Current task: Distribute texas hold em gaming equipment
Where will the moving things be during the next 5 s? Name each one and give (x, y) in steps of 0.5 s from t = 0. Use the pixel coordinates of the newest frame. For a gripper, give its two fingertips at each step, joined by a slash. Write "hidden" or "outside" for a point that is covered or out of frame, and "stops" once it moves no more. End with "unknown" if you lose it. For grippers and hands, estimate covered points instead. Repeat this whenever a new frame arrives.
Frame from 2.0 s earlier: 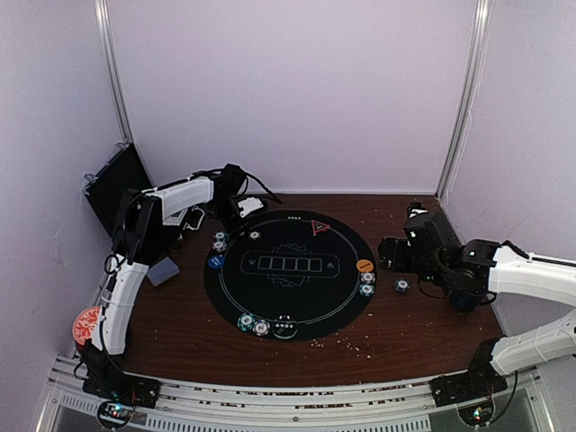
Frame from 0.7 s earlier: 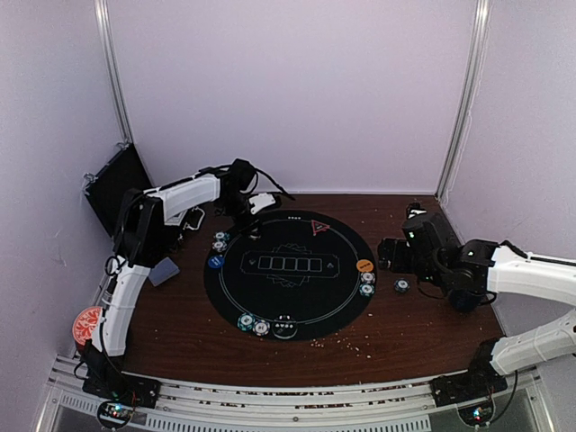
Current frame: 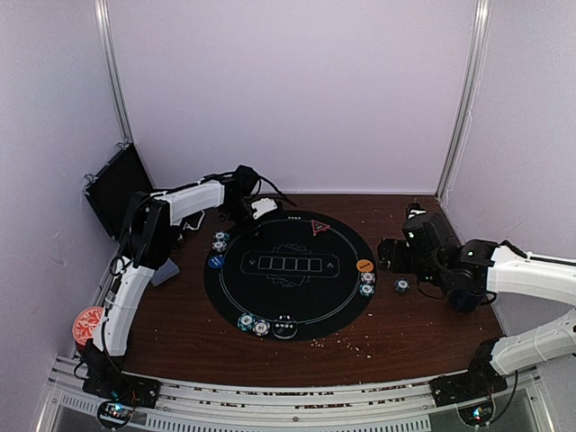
red and black poker chip stack: (255, 236) (255, 236) (255, 236) hidden hidden hidden hidden hidden hidden hidden (234, 230)
left gripper: (247, 239)/(261, 234) (247, 239)/(261, 234) (247, 239)/(261, 234) (248, 238)/(262, 234) (249, 237)/(263, 234) (250, 237)/(264, 233) (247, 235)/(261, 232) (240, 233)/(255, 230) (234, 233)/(248, 229) (230, 233)/(243, 229) (227, 232)/(243, 228)

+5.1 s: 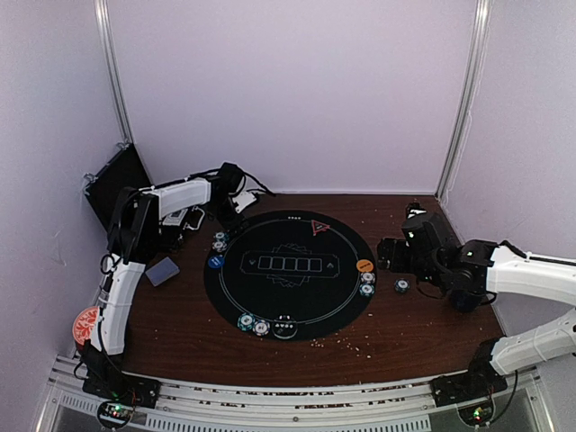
left gripper: (227, 232)/(243, 228) (241, 224)/(258, 216) (215, 258)/(233, 245) (212, 268)/(231, 252) stops
right gripper: (380, 266)/(380, 246) (378, 267)/(378, 247) (371, 255)/(382, 250) (394, 247)/(418, 252) (403, 246)/(429, 254) (404, 246)/(429, 256) (406, 248)/(428, 257) stops

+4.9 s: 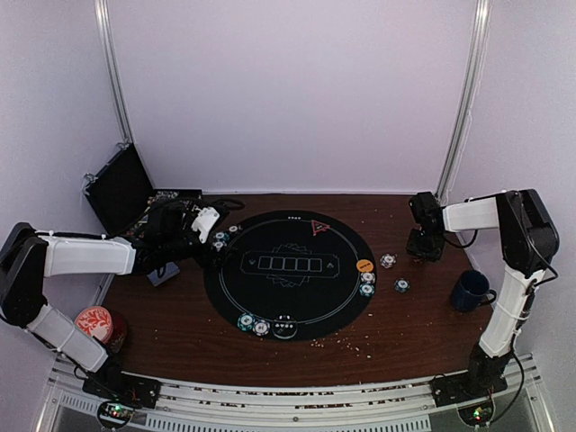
right gripper: (409, 252)/(426, 258) (409, 248)/(426, 255) (397, 245)/(414, 251) (366, 268)/(383, 271) (348, 295)/(364, 296) (346, 312)/(362, 313) (345, 310)/(361, 311) (345, 308)/(361, 309) (344, 307)/(361, 308) stops

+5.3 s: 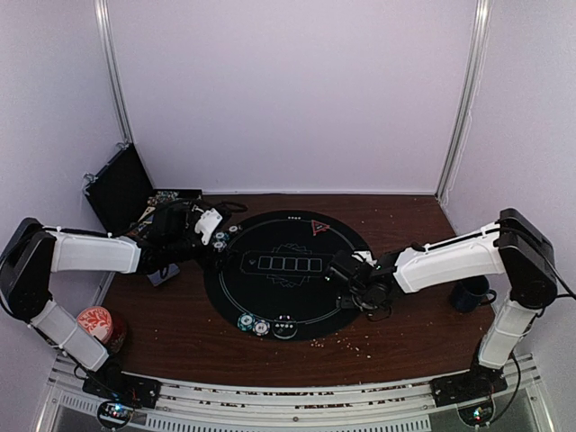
left gripper: (216, 269)/(235, 252) (216, 269)/(235, 252) (216, 269)/(235, 252) (216, 269)/(235, 252) (216, 269)/(235, 252) (216, 269)/(235, 252) (216, 269)/(235, 252) (215, 268)/(234, 251) (208, 260)/(223, 243) (198, 251)/(210, 234) (193, 248)/(204, 230)
right gripper: (339, 306)/(364, 307) (371, 263)/(397, 269) (391, 248)/(418, 258) (405, 253)/(432, 265) (404, 254)/(430, 264) (406, 254)/(426, 263) (407, 253)/(425, 262) (397, 246)/(415, 253) (337, 256)/(352, 259) (266, 287)/(281, 289) (233, 317)/(247, 318)

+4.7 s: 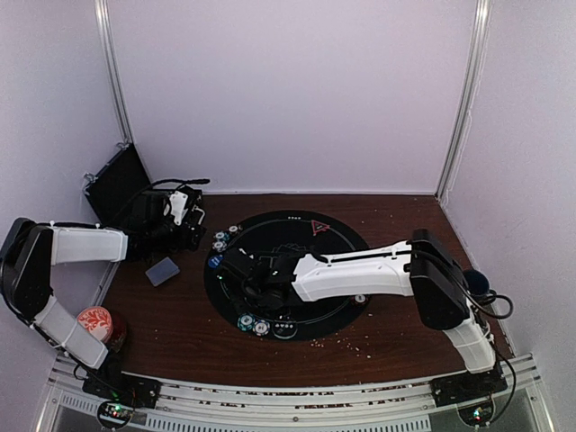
left gripper: (193, 248)/(204, 230) (193, 248)/(204, 229) (193, 247)/(205, 229) (194, 248)/(206, 229) (195, 248)/(206, 230) (195, 248)/(207, 230) (184, 249)/(197, 234) (163, 249)/(179, 240) (147, 257)/(166, 251) (148, 269)/(166, 266) (149, 279)/(165, 277)
right gripper: (236, 309)/(250, 311) (231, 325)/(245, 323) (229, 331)/(243, 327) (228, 334)/(245, 328) (246, 314)/(265, 311) (278, 280)/(298, 281) (310, 261)/(325, 256) (342, 256)/(346, 237) (350, 264)/(349, 240) (353, 262)/(351, 238) (354, 261)/(353, 237)

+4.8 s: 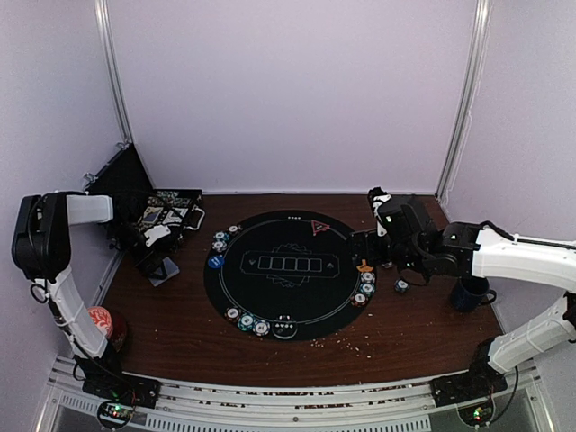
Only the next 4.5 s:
left gripper: (148, 278)/(166, 276) (150, 281)/(165, 277) (152, 283)/(164, 277) (153, 284)/(165, 274) (154, 285)/(166, 273) (155, 285)/(166, 273) (156, 285)/(167, 273) (156, 285)/(167, 273) (151, 276)/(169, 272) (162, 274)/(193, 259)

